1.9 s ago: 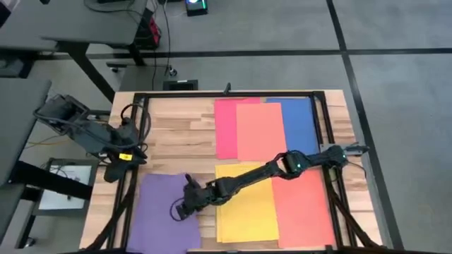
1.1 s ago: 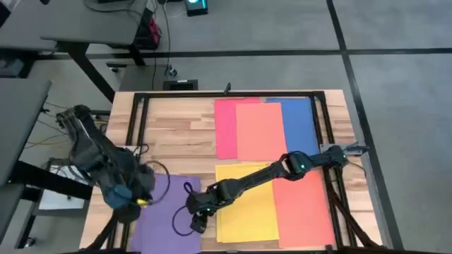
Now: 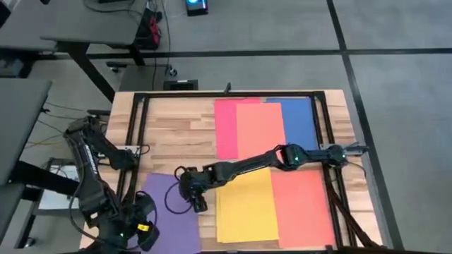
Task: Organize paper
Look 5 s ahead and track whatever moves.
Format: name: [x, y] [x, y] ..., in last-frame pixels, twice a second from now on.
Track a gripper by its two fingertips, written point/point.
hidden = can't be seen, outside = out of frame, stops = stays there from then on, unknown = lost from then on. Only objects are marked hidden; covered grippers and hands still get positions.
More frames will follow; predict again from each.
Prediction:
purple paper stack: [167, 214] [172, 205] [176, 196] stops
left gripper: [145, 230]/[148, 223] [150, 222]/[154, 215] [155, 217]/[158, 210] [152, 217]/[148, 210] [151, 217]/[146, 210] [146, 211]/[145, 204] [144, 210]/[146, 202] [144, 212]/[147, 201] [147, 214]/[149, 196] [149, 215]/[150, 193] [149, 218]/[153, 195]
right gripper: [193, 197]/[191, 193] [197, 183]/[196, 179] [200, 172]/[199, 169] [200, 157]/[200, 153] [203, 163]/[202, 158] [202, 187]/[201, 183] [198, 206]/[196, 197] [203, 209]/[200, 193] [204, 211]/[201, 193] [207, 220]/[203, 199] [204, 222]/[201, 199]

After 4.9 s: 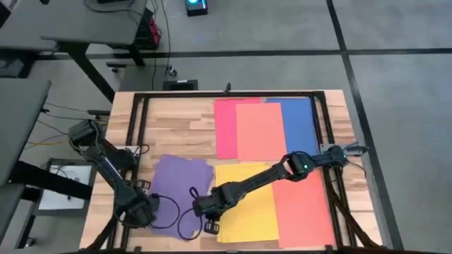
left gripper: [149, 218]/[153, 194] [149, 220]/[154, 197] [148, 215]/[153, 191] [148, 209]/[153, 184] [151, 205]/[158, 181] [151, 205]/[160, 181] [151, 204]/[160, 180] [152, 202]/[161, 179] [152, 200]/[162, 177] [152, 199]/[161, 177] [151, 195]/[155, 175]
right gripper: [206, 222]/[202, 200] [199, 222]/[197, 198] [200, 224]/[198, 200] [201, 223]/[200, 199] [198, 216]/[198, 193] [196, 217]/[196, 193] [195, 213]/[196, 190] [195, 208]/[197, 186] [195, 203]/[198, 182] [196, 205]/[197, 183] [196, 211]/[195, 190]

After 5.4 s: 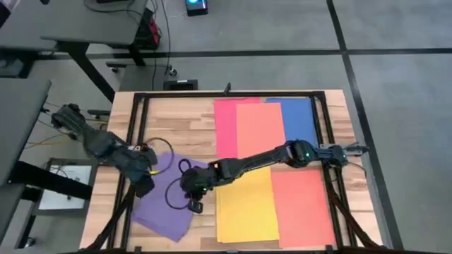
purple paper stack: [172, 195] [172, 195] [172, 195] [172, 195] [172, 195] [172, 195] [177, 180] [180, 157] [178, 142] [175, 138] [174, 138]
left gripper: [148, 184]/[149, 167] [144, 176]/[143, 163] [144, 179]/[145, 169] [159, 196]/[162, 190] [172, 200]/[175, 196] [177, 197]/[179, 194] [185, 182]/[186, 179] [188, 159]/[190, 157] [186, 143]/[187, 140] [182, 135]/[183, 132] [174, 128]/[176, 125]
right gripper: [191, 198]/[189, 183] [187, 197]/[186, 187] [203, 171]/[202, 163] [232, 124]/[232, 120] [244, 111]/[244, 108] [244, 116]/[244, 113] [245, 116]/[245, 113] [248, 118]/[248, 115] [250, 118]/[250, 116] [249, 115]/[249, 113] [249, 110]/[249, 107]

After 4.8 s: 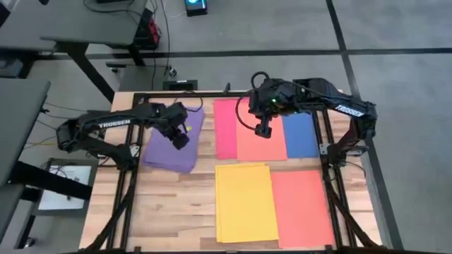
purple paper stack: [174, 138] [174, 138] [174, 139] [176, 142] [178, 147] [179, 147] [181, 147] stops
left gripper: [179, 133]/[181, 130] [170, 125]/[172, 121] [167, 123]/[169, 120] [168, 133]/[169, 130] [170, 138]/[172, 136] [171, 139]/[173, 136] [173, 138]/[175, 136] [174, 133]/[176, 129] [173, 134]/[174, 131] [173, 157]/[174, 154] [173, 181]/[174, 177]
right gripper: [249, 113]/[249, 110] [242, 113]/[243, 110] [230, 123]/[231, 120] [230, 133]/[230, 130] [210, 160]/[211, 156] [200, 169]/[201, 165] [201, 168]/[202, 164] [206, 157]/[206, 154] [209, 138]/[210, 135] [208, 122]/[210, 118] [207, 105]/[210, 102]

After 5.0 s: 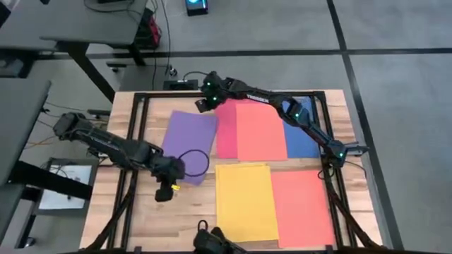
purple paper stack: [184, 147] [184, 147] [184, 147] [181, 147] [178, 147] [174, 144] [169, 136] [168, 129] stops
left gripper: [173, 181]/[174, 177] [173, 179]/[174, 176] [177, 152]/[179, 149] [184, 150]/[185, 147] [190, 148]/[191, 145] [191, 143]/[192, 141] [188, 133]/[189, 131] [192, 126]/[193, 123] [211, 126]/[211, 122] [224, 129]/[224, 125] [216, 147]/[216, 143]
right gripper: [207, 105]/[210, 102] [201, 103]/[203, 99] [219, 95]/[220, 92] [226, 95]/[227, 91] [233, 94]/[233, 91] [237, 94]/[237, 91] [237, 94]/[237, 90] [241, 99]/[242, 95] [263, 119]/[263, 115] [280, 141]/[279, 137] [274, 168]/[273, 164]

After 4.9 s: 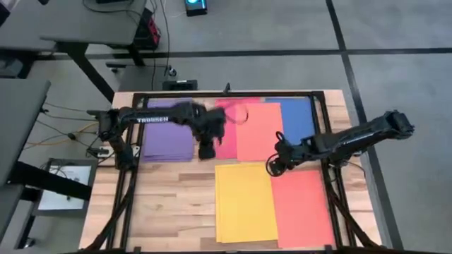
yellow paper stack: [246, 202] [246, 202] [243, 204] [242, 205] [242, 205] [242, 205] [243, 205] [232, 205] [227, 201] stops
left gripper: [218, 140]/[218, 137] [208, 171]/[208, 167] [211, 176]/[211, 172] [203, 176]/[203, 172] [209, 177]/[210, 173] [218, 195]/[220, 192] [220, 199]/[221, 195] [211, 198]/[213, 195] [209, 191]/[210, 188] [197, 194]/[198, 191] [192, 198]/[194, 194]
right gripper: [275, 167]/[273, 163] [273, 173]/[271, 169] [264, 175]/[262, 171] [267, 178]/[266, 174] [275, 198]/[273, 195] [275, 202]/[273, 198] [276, 206]/[274, 202] [280, 208]/[278, 205] [283, 209]/[281, 205] [268, 210]/[266, 197] [257, 212]/[255, 195]

